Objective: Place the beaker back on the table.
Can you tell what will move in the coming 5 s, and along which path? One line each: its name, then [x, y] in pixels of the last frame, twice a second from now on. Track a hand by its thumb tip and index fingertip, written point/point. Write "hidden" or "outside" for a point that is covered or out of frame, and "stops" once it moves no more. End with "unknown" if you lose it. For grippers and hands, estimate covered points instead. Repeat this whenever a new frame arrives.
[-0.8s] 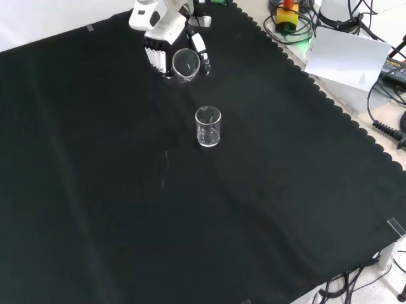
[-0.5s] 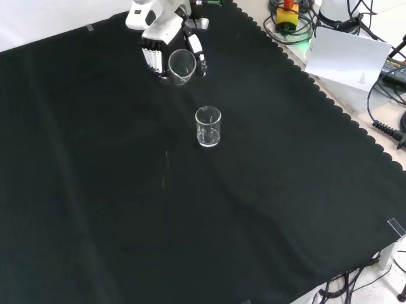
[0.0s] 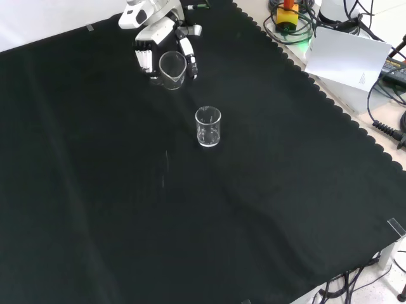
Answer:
clear glass beaker: [173, 70] [165, 82] [157, 94] [151, 103] [149, 108] [149, 109] [149, 110] [148, 107] [145, 111] stops
white five-fingered robot hand: [194, 77]/[156, 79] [186, 88]/[148, 90] [177, 99]/[141, 101] [171, 108]/[135, 110] [169, 114]/[133, 115] [168, 115]/[133, 116] [168, 119]/[134, 119] [167, 117]/[133, 117] [160, 112]/[127, 114] [160, 110]/[122, 112] [160, 96]/[117, 95]

